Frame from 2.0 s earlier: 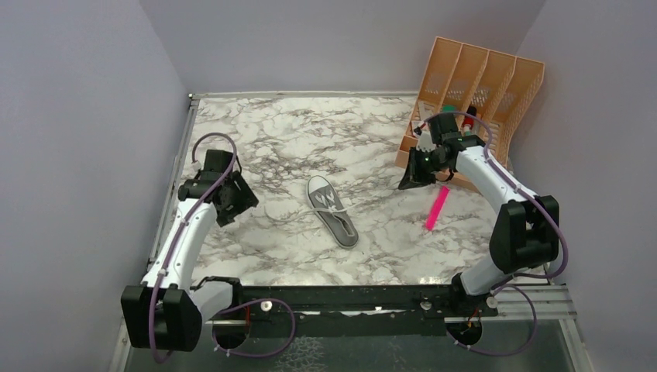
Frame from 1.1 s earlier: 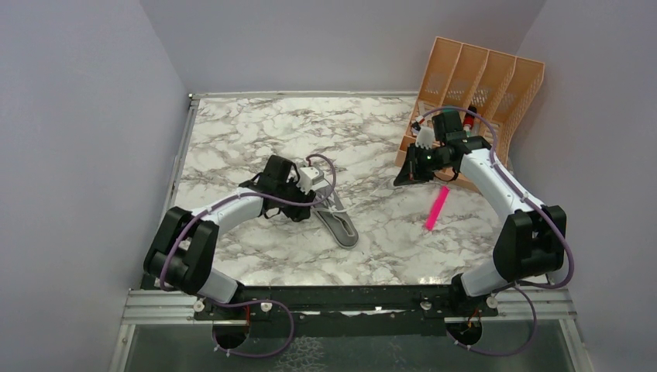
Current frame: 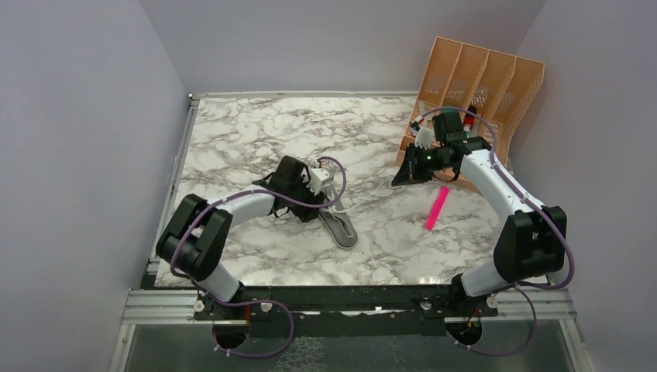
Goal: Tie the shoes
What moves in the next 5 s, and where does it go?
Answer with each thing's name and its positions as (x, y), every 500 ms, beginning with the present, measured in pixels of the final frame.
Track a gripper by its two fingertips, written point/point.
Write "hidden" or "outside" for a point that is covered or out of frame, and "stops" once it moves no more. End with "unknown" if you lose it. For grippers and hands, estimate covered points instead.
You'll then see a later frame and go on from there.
robot's left gripper: (308, 206)/(317, 216) (311, 214)/(311, 214) (316, 215)/(316, 215) (318, 220)/(318, 220) (321, 218)/(321, 218) (324, 209)/(324, 209) (322, 203)/(322, 203) (320, 204)/(320, 204) (316, 202)/(316, 202) (318, 203)/(318, 203) (318, 211)/(318, 211)
robot's right gripper: (394, 183)/(394, 183) (392, 183)/(392, 183) (334, 168)/(334, 168) (287, 209)/(289, 210) (317, 179)/(327, 184) (321, 242)/(331, 235) (289, 244)/(302, 234) (283, 234)/(297, 226) (278, 227)/(285, 224) (288, 233)/(288, 233) (306, 263)/(306, 263)

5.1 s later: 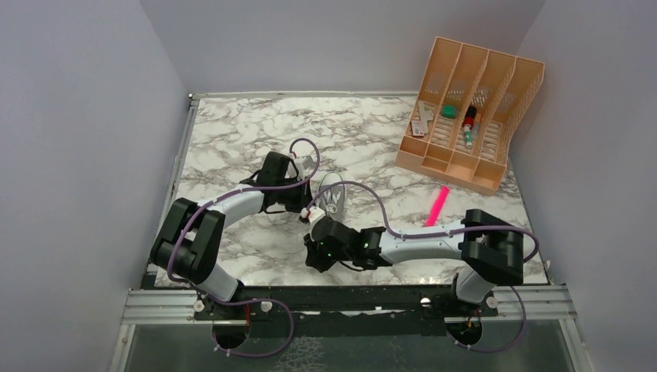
robot's right gripper: (307, 262)/(307, 262) (289, 242)/(296, 239) (293, 248)/(301, 246) (297, 245)/(302, 243) (304, 248)/(304, 248) (304, 246)/(304, 246) (302, 246)/(302, 246) (303, 248)/(307, 245) (308, 252)/(314, 248) (308, 250)/(316, 246) (276, 249)/(290, 234)

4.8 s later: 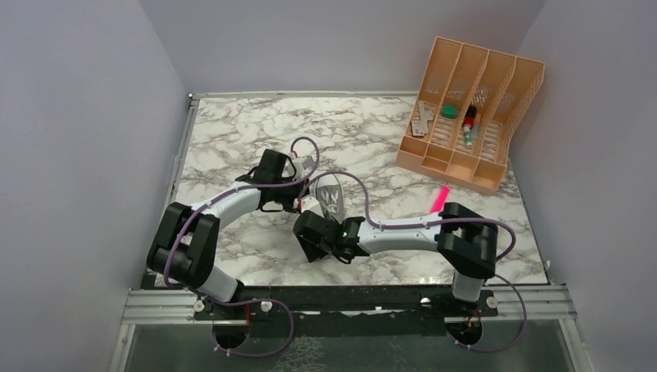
robot's left gripper: (317, 213)/(317, 213) (319, 202)/(319, 202) (320, 197)/(320, 197) (320, 199)/(320, 199) (320, 199)/(320, 200) (319, 204)/(319, 204) (320, 201)/(320, 201) (318, 210)/(318, 210) (319, 210)/(319, 210) (321, 209)/(321, 209) (324, 207)/(324, 207)
robot's right gripper: (305, 251)/(317, 243) (280, 241)/(295, 224) (288, 239)/(300, 231) (294, 242)/(308, 233) (301, 242)/(303, 240) (291, 224)/(291, 224) (297, 229)/(297, 229) (305, 219)/(305, 219) (338, 207)/(338, 207) (367, 221)/(367, 221) (353, 226)/(365, 218)

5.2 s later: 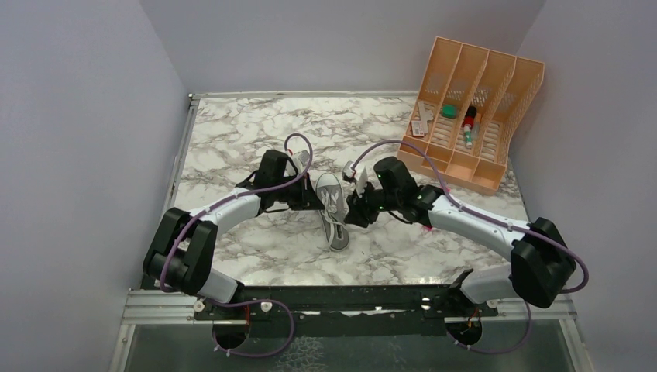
robot's left gripper: (324, 207)/(324, 206) (324, 207)/(324, 207) (324, 207)/(324, 207) (319, 215)/(319, 215) (313, 226)/(316, 226) (297, 214)/(317, 213) (319, 198)/(331, 202) (328, 207)/(334, 209) stops
robot's right gripper: (345, 219)/(349, 211) (342, 224)/(342, 220) (342, 225)/(342, 225) (341, 218)/(341, 218) (340, 219)/(340, 219) (338, 216)/(338, 216) (340, 219)/(340, 219) (340, 220)/(340, 220) (337, 217)/(337, 217) stops

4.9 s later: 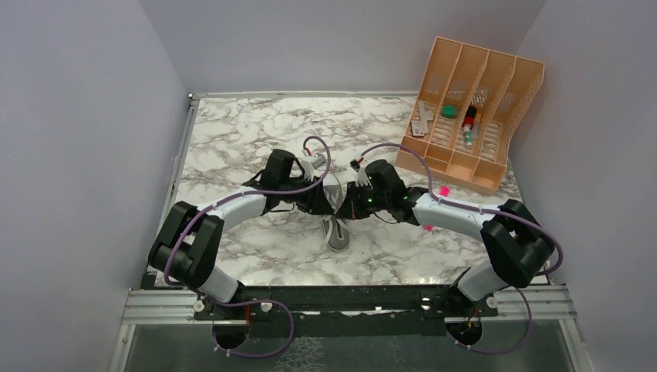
robot's right gripper: (337, 215)/(337, 215) (336, 214)/(336, 214) (335, 214)/(337, 214) (337, 198)/(342, 196) (333, 209)/(334, 208) (331, 209)/(331, 209) (329, 211)/(329, 211) (333, 195)/(337, 193) (330, 204)/(332, 203) stops

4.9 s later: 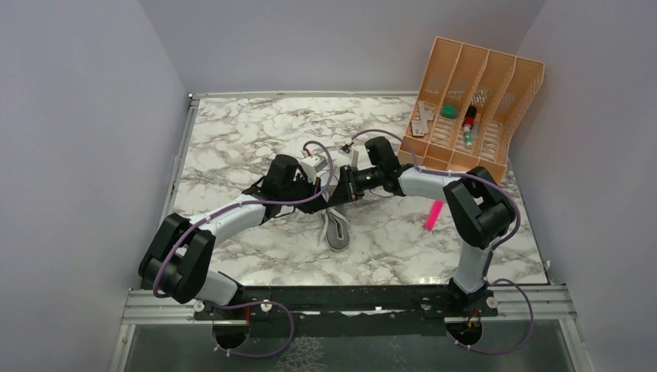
robot's right gripper: (328, 205)/(328, 205) (331, 204)/(331, 204) (334, 204)/(334, 204) (333, 205)/(333, 205) (333, 205)/(333, 205) (334, 206)/(334, 206) (332, 204)/(332, 204) (329, 206)/(330, 205) (328, 205)/(329, 205) (340, 197)/(343, 196) (336, 208)/(339, 207)

